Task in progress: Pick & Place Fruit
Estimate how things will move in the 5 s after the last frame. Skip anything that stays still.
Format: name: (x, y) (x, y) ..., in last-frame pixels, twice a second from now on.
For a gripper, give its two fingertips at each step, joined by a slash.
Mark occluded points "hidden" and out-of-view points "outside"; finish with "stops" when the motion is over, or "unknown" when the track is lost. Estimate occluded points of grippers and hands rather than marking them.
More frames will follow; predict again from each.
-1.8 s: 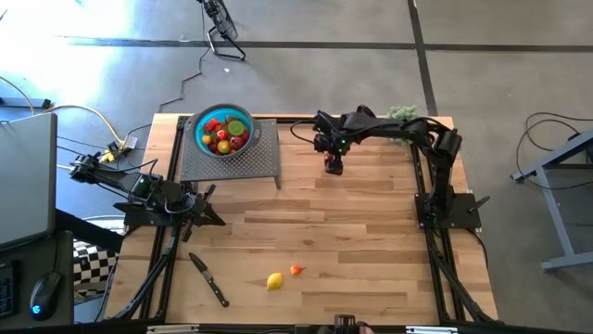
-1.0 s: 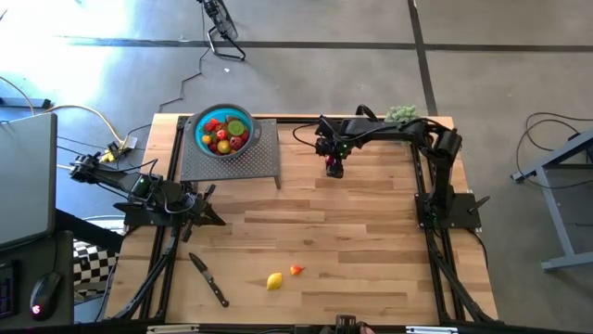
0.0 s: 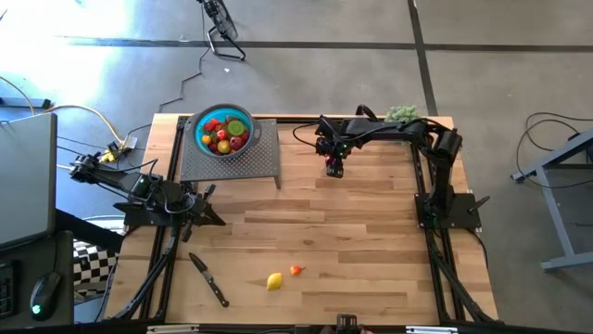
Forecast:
dark red apple: (331, 162) (331, 159) (324, 142) (320, 135) (319, 134) (319, 134) (316, 135) (301, 143) (285, 172) (278, 175) (277, 185)
robot's left gripper: (225, 225)/(225, 225) (225, 225)/(225, 225) (225, 225)/(225, 225) (226, 223)/(226, 223) (226, 218)/(226, 218) (231, 206)/(229, 214) (235, 201)/(229, 220) (236, 181)/(234, 200) (238, 175)/(234, 192) (254, 179)/(254, 200) (269, 173)/(270, 193)
robot's right gripper: (330, 166)/(332, 155) (331, 163)/(333, 152) (324, 147)/(327, 136) (317, 140)/(320, 128) (316, 139)/(320, 127) (316, 139)/(320, 127) (316, 139)/(320, 127) (302, 149)/(303, 136) (287, 176)/(285, 161) (280, 183)/(278, 168) (278, 191)/(276, 176)

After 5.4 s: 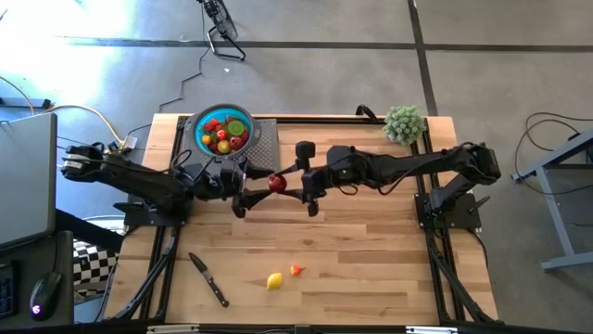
dark red apple: (278, 184) (278, 184) (278, 184) (279, 184) (279, 184) (277, 177) (253, 150) (218, 133) (219, 135) (212, 142) (211, 144)
robot's left gripper: (274, 172)/(273, 191) (286, 175)/(285, 194) (286, 174)/(285, 193) (286, 177)/(285, 190) (286, 177)/(285, 190) (285, 174)/(285, 186) (260, 145)/(263, 156) (218, 127)/(228, 133) (214, 126)/(227, 133) (217, 127)/(229, 134) (232, 142)/(235, 146)
robot's right gripper: (279, 191)/(277, 176) (280, 192)/(277, 177) (280, 192)/(278, 177) (281, 192)/(278, 178) (281, 193)/(278, 177) (287, 190)/(285, 166) (297, 186)/(296, 163) stops

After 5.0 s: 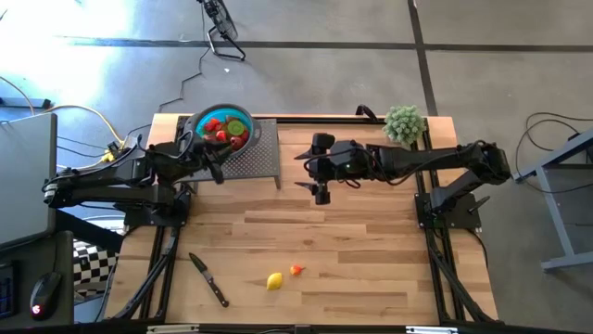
robot's left gripper: (232, 142)/(235, 146) (239, 156)/(241, 160) (247, 181)/(248, 186) (256, 217)/(257, 222) (259, 246)/(260, 251) (271, 276)/(271, 276) (268, 277)/(268, 277) (270, 275)/(270, 275) (269, 270)/(272, 278) (267, 266)/(276, 287) (270, 268)/(280, 288)
robot's right gripper: (296, 181)/(296, 159) (294, 196)/(293, 173) (295, 209)/(295, 186) (304, 229)/(304, 206) (310, 247)/(309, 223) stops

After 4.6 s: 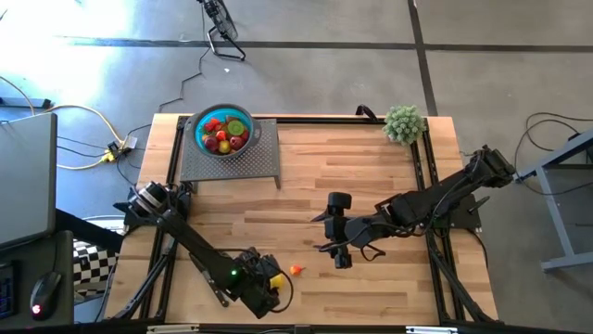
yellow lemon: (275, 281) (276, 282) (277, 282) (276, 281) (275, 281) (275, 281) (275, 280) (274, 277) (258, 248) (231, 188) (206, 135)
robot's left gripper: (269, 266)/(278, 287) (271, 269)/(281, 289) (271, 270)/(282, 289) (271, 270)/(282, 290) (273, 273)/(281, 287) (273, 275)/(279, 286) (273, 275)/(279, 287) (273, 274)/(279, 286) (260, 244)/(267, 257) (233, 183)/(242, 195) (202, 128)/(215, 135)
robot's right gripper: (315, 245)/(313, 222) (315, 245)/(314, 222) (315, 245)/(314, 222) (315, 245)/(314, 222) (315, 245)/(314, 222) (315, 245)/(314, 222) (315, 245)/(314, 222) (316, 247)/(314, 224) (317, 248)/(314, 225) (314, 236)/(313, 213) (308, 212)/(310, 190)

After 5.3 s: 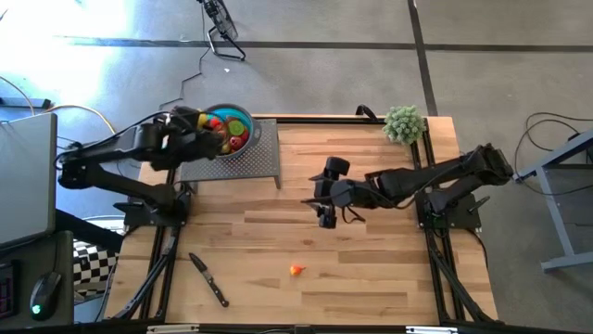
yellow lemon: (200, 122) hidden hidden hidden (220, 122) stops
robot's left gripper: (194, 116)/(208, 121) (214, 116)/(226, 120) (213, 117)/(228, 121) (220, 117)/(233, 123) (242, 135)/(244, 137) (255, 172)/(255, 172) (252, 219)/(252, 220) (247, 238)/(248, 238) stops
robot's right gripper: (307, 202)/(310, 181) (307, 198)/(311, 177) (309, 198)/(313, 177) (309, 198)/(312, 177) (309, 207)/(310, 185) (314, 232)/(311, 210) (313, 254)/(309, 231) (303, 267)/(298, 245) (305, 272)/(302, 253) (303, 278)/(299, 261) (301, 271)/(300, 265)

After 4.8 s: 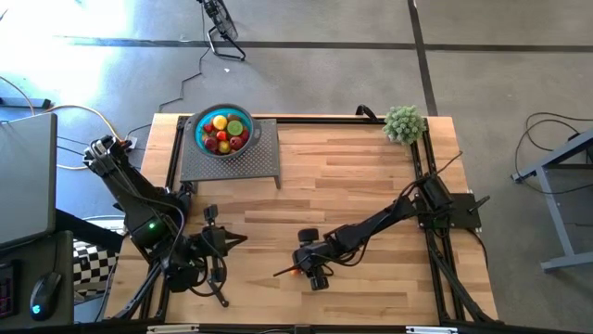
small orange-red fruit: (296, 270) (294, 268) (293, 267) (284, 249) (277, 233) (279, 227) (292, 222) (295, 222) stops
robot's left gripper: (247, 238)/(247, 238) (247, 238)/(247, 238) (247, 238)/(247, 238) (248, 238)/(248, 238) (256, 222)/(257, 226) (273, 214)/(276, 235) (296, 211)/(298, 236) (306, 211)/(306, 237) (308, 212)/(308, 238) stops
robot's right gripper: (302, 273)/(300, 264) (301, 268)/(301, 268) (301, 266)/(301, 266) (292, 247)/(292, 247) (285, 233)/(285, 233) (284, 225)/(284, 225) (301, 223)/(301, 223) stops

